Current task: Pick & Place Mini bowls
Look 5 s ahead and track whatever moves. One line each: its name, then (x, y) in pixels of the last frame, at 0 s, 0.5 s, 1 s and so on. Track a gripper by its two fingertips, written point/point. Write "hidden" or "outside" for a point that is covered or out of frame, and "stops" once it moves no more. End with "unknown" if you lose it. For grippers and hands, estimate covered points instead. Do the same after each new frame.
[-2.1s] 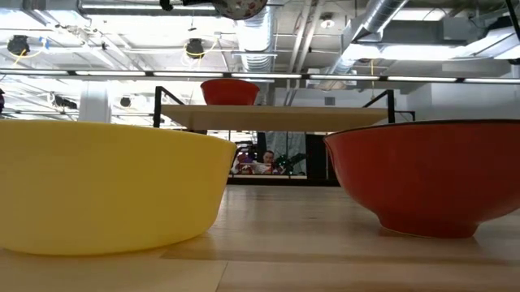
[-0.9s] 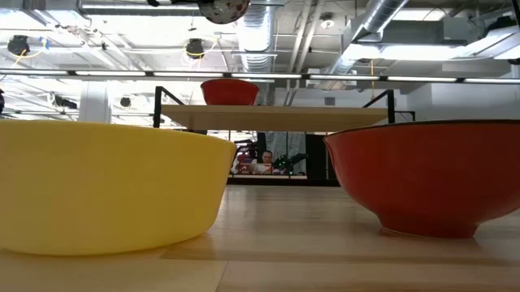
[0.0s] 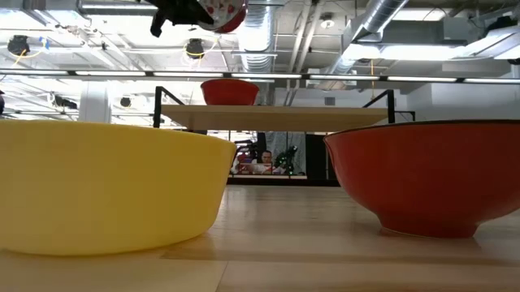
red bowl with patterned interior: (220, 9) (227, 22) (233, 36) (237, 49) (231, 62) (227, 39) (229, 54) (230, 69) (230, 79) stops
robot's left gripper: (211, 21)/(211, 20) (230, 38)/(230, 38) (218, 49)/(219, 49) (221, 67)/(221, 66) (212, 74)/(213, 73) (209, 49)/(210, 49) (211, 71)/(212, 71) (211, 82)/(212, 82) stops
robot's right gripper: (317, 7)/(327, 2) outside/(345, 1) outside outside stops

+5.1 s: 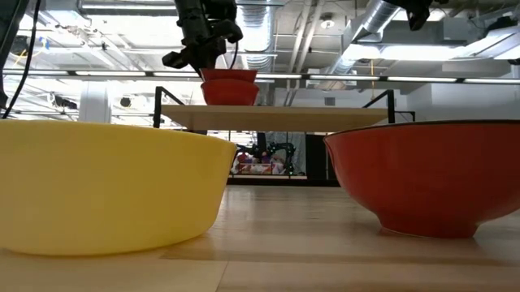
robot's left gripper: (209, 84)/(210, 84) (207, 88)/(208, 87) (208, 89)/(209, 88) (207, 90)/(213, 87) (206, 87)/(213, 83) (211, 63)/(216, 59) (216, 63)/(216, 62) (188, 23)/(188, 23) (149, 27)/(149, 26) (115, 27)/(115, 27) (105, 29)/(104, 29)
robot's right gripper: outside outside outside outside outside outside outside outside/(379, 1) outside outside outside

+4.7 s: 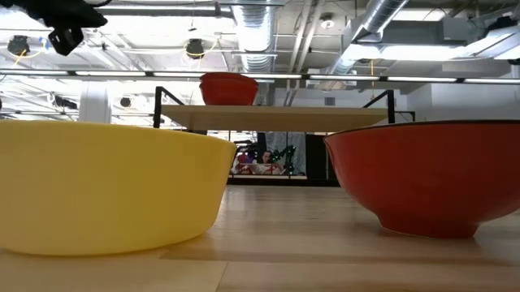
red bowl with patterned interior: (435, 174) (435, 174) (435, 174) (435, 174) (435, 174) (438, 174) (440, 174) (447, 176) (403, 131) (320, 52) (278, 8)
robot's left gripper: (107, 25)/(106, 25) (105, 29)/(104, 29) (105, 29)/(104, 29) (105, 31)/(104, 27) (106, 33)/(103, 25) (108, 36)/(105, 28) (114, 44)/(111, 37) (115, 43)/(112, 36) (115, 41)/(112, 34) (127, 23)/(124, 15) outside
robot's right gripper: outside outside (447, 21)/(450, 37) (454, 73)/(459, 100) (466, 131)/(463, 145) (457, 173)/(454, 179) (454, 174)/(450, 182) (446, 173)/(446, 174) (416, 149)/(416, 149) (333, 49)/(333, 49) (298, 4)/(298, 4)

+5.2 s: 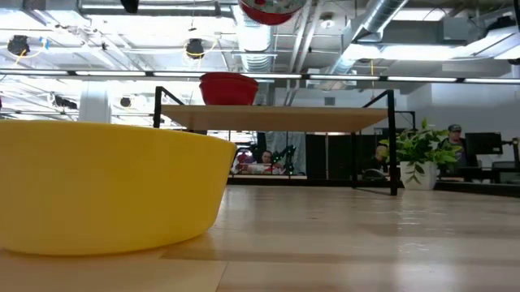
red bowl with patterned interior: (272, 0) hidden hidden hidden hidden hidden hidden hidden hidden hidden (207, 0)

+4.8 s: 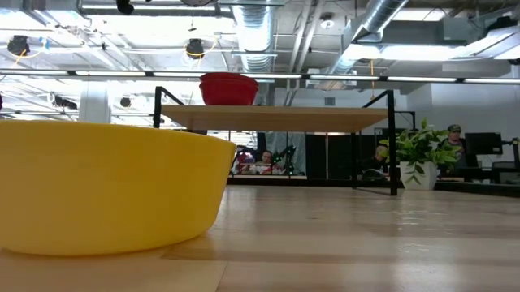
red bowl with patterned interior: (197, 0) (226, 0) (238, 6) (239, 16) (233, 40) (231, 52) (231, 58) (227, 64) (231, 25) (232, 46) (232, 61)
robot's left gripper: outside outside (227, 16)/(227, 16) (219, 27)/(219, 27) (216, 48)/(216, 48) (208, 61)/(209, 60) (209, 66)/(210, 66) (204, 70)/(205, 70) (210, 33)/(211, 33) (211, 57)/(212, 57) (208, 68)/(208, 68)
robot's right gripper: outside outside outside/(384, 3) outside/(406, 8) outside outside outside outside outside stops

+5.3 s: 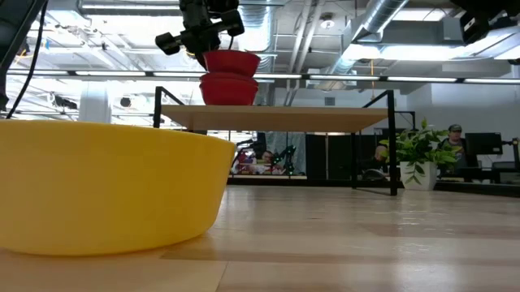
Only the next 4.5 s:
red bowl with patterned interior: (232, 65) (229, 72) (229, 75) (228, 77) stops
robot's left gripper: (206, 69)/(207, 69) (203, 76)/(204, 76) (205, 77)/(206, 77) (206, 77)/(207, 76) (199, 84)/(204, 83) (197, 72)/(205, 70) (219, 65)/(224, 62) (225, 70)/(226, 69) (221, 49)/(221, 49) (220, 45)/(221, 45)

